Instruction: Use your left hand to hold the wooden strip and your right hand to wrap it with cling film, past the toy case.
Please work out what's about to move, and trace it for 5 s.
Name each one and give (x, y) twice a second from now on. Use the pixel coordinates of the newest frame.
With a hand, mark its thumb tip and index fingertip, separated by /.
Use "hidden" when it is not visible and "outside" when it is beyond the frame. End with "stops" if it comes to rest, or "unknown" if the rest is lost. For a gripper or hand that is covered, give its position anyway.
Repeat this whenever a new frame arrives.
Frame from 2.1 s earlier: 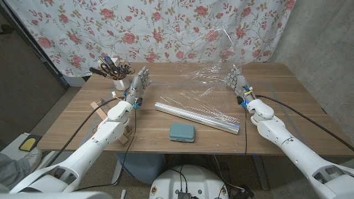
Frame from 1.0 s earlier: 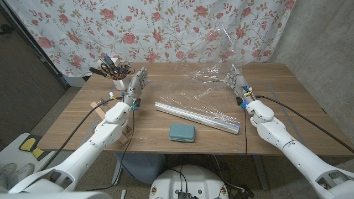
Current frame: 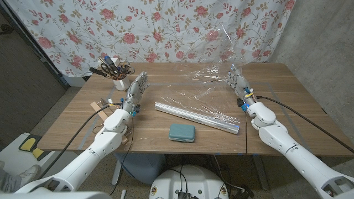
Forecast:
left robot hand: (149, 86)/(144, 72) (147, 83)/(144, 71) (148, 82)/(147, 70) (149, 81)/(150, 70) (151, 81)/(151, 71) (152, 80)/(152, 71) (152, 82)/(151, 72) (154, 86)/(151, 75) (155, 92)/(152, 79) (154, 95)/(150, 79) (152, 98)/(148, 80)

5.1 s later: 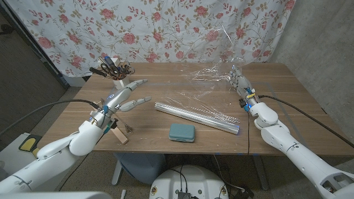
left robot hand: (151, 98)/(147, 80) (148, 101)/(144, 81) (143, 102)/(139, 81) (138, 102)/(134, 81) (134, 102)/(129, 80) (129, 102)/(124, 80) (126, 104)/(123, 82) (124, 106)/(122, 84) (121, 108)/(120, 86) (118, 110)/(117, 90) (114, 111)/(115, 91)

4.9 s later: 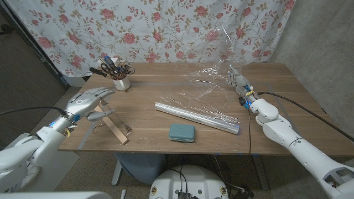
left robot hand: (114, 111)/(115, 91) (112, 112)/(114, 92) (110, 113)/(112, 93) (107, 114)/(111, 95) (105, 114)/(109, 96) (104, 115)/(108, 96) (102, 116)/(107, 98) (98, 118)/(107, 100) stops

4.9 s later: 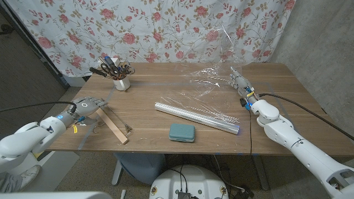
wooden clip hanger: (111, 122) (111, 122) (111, 122) (111, 122) (111, 122) (110, 123) (113, 119) (114, 118) (125, 111) (126, 114) (126, 114)
left robot hand: (97, 121)/(108, 103) (97, 121)/(107, 103) (98, 120)/(107, 104) (98, 120)/(107, 105) (98, 120)/(107, 106) (98, 120)/(106, 107) (98, 118)/(106, 108) (98, 118)/(107, 107) (106, 119)/(114, 107) (108, 121)/(116, 107) (111, 120)/(118, 105)

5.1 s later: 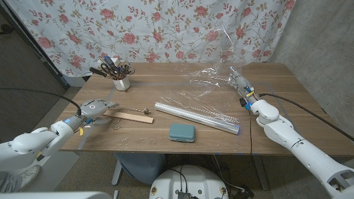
wooden clip hanger: (126, 114) (126, 114) (126, 114) (126, 113) (126, 112) (128, 111) (130, 110) (130, 109) (131, 106) (131, 104) (130, 102)
left robot hand: (111, 120)/(119, 104) (108, 120)/(116, 106) (107, 119)/(114, 107) (109, 116)/(112, 107) (110, 116)/(113, 107) (111, 116)/(116, 106) (113, 116)/(117, 106) (113, 115)/(117, 106) (114, 114)/(117, 106) stops

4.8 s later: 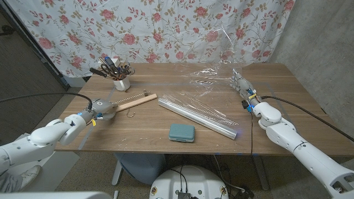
wooden clip hanger: (131, 103) (129, 102) (131, 103) (131, 101) (132, 98) (133, 95) (133, 93) (134, 90) (134, 87) (130, 85) (128, 84)
left robot hand: (116, 113)/(118, 106) (115, 113)/(117, 106) (118, 116)/(118, 107) (118, 114)/(118, 104) (118, 112)/(117, 101) (118, 110)/(117, 99) (119, 109)/(117, 97) (119, 106)/(117, 94) (118, 102)/(116, 91) (115, 100)/(113, 89) (113, 99)/(111, 88)

